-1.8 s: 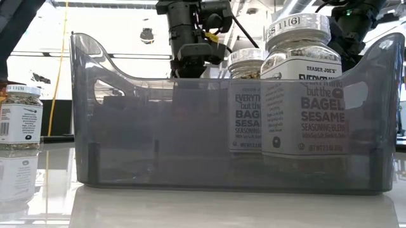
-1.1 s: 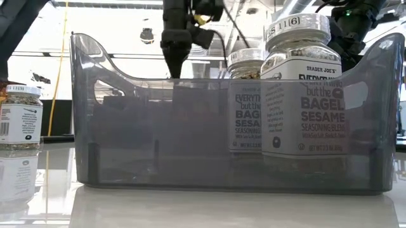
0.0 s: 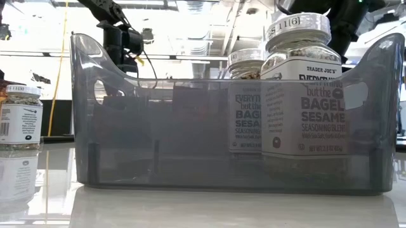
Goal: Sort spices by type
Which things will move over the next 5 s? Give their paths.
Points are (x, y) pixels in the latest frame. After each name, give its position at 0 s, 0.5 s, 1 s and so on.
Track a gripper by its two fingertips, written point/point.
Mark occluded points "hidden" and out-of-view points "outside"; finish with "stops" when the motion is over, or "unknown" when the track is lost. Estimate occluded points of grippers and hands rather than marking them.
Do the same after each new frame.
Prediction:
orange taco seasoning packet: hidden hidden hidden hidden hidden hidden (111, 91) (127, 67) (162, 41) (198, 35) (198, 65)
robot's left gripper: (112, 94)/(115, 95) (105, 112)/(109, 113) (102, 114)/(105, 115) (107, 106)/(110, 106) (104, 110)/(106, 111) (104, 113)/(104, 113) (110, 92)/(110, 92) (126, 59)/(126, 59) (161, 27)/(161, 27) (195, 20)/(195, 20) (196, 75)/(196, 75)
robot's right gripper: (295, 104)/(313, 111) (292, 103)/(312, 111) (292, 104)/(312, 111) (292, 104)/(312, 111) (291, 104)/(311, 111) (293, 105)/(312, 111) (287, 99)/(302, 107) (295, 99)/(301, 105) (313, 102)/(318, 110) (317, 99)/(320, 108) (317, 99)/(321, 109)

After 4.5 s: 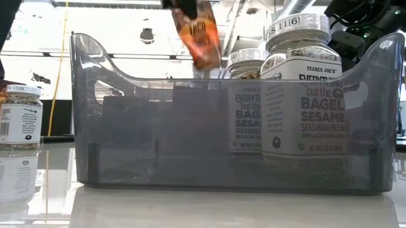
orange taco seasoning packet: (198, 35) (198, 65) (198, 94) (198, 113) (197, 115) stops
robot's left gripper: (195, 20)/(195, 20) (196, 75)/(196, 75) (195, 97)/(195, 97) (198, 99)/(198, 99) (192, 104)/(192, 104) (191, 102)/(192, 102) (194, 87)/(196, 87) (196, 60)/(198, 58) (192, 45)/(195, 43) (170, 46)/(171, 43) (121, 43)/(124, 39)

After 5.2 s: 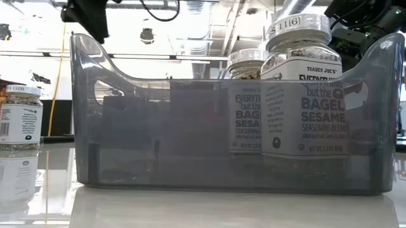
robot's left gripper: (105, 44)/(108, 40) (94, 57)/(97, 54) (95, 57)/(98, 54) (93, 59)/(101, 52) (93, 59)/(101, 52) (87, 59)/(98, 51) (46, 60)/(59, 59) (16, 81)/(30, 84) (8, 87)/(19, 91) (67, 75)/(66, 69) (51, 87)/(32, 83)

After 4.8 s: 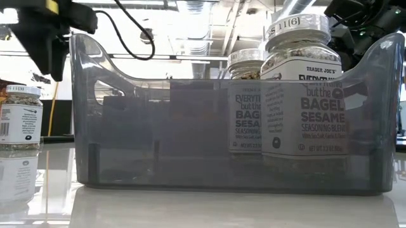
white-lidded bagel seasoning jar: (20, 118) (20, 118) (20, 118) (20, 118) (20, 118) (20, 118) (20, 118) (19, 117) (64, 28) (140, 9) (166, 32)
robot's left gripper: (59, 82)/(48, 77) (40, 92)/(17, 88) (44, 92)/(25, 90) (53, 93)/(26, 90) (54, 93)/(23, 90) (40, 106)/outside (45, 109)/(10, 107) (34, 108)/(6, 106) (77, 64)/(64, 57) (142, 12)/outside outside

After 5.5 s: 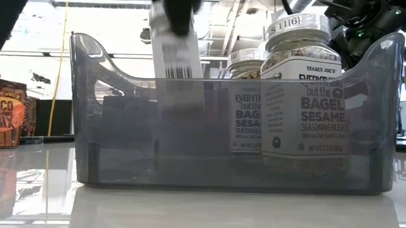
white-lidded bagel seasoning jar: (177, 61) (197, 99) (207, 99) (212, 99) (211, 110) (207, 108) (210, 110) stops
robot's left gripper: (174, 53)/(175, 38) (192, 84)/(195, 74) (206, 85)/(211, 75) (214, 84)/(221, 74) (214, 85)/(223, 74) (211, 74)/(222, 60) (189, 35)/(199, 15) (173, 4)/outside outside outside (77, 33)/(57, 10)
robot's right gripper: (313, 97)/(327, 112) (313, 97)/(327, 112) (313, 98)/(327, 112) (313, 98)/(327, 112) (313, 98)/(327, 112) (313, 98)/(327, 112) (315, 99)/(329, 113) (318, 100)/(333, 114) (321, 91)/(336, 109) (320, 76)/(337, 100) (318, 92)/(339, 114)

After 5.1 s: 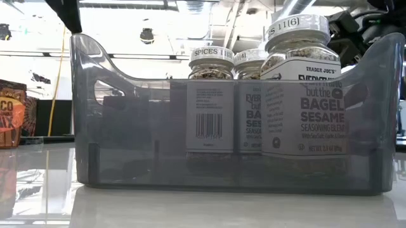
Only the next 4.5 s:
robot's left gripper: (77, 33)/(57, 10) (86, 22)/outside outside outside outside outside outside outside outside outside
robot's right gripper: (318, 95)/(339, 116) (320, 95)/(341, 117) (326, 96)/(343, 117) stops

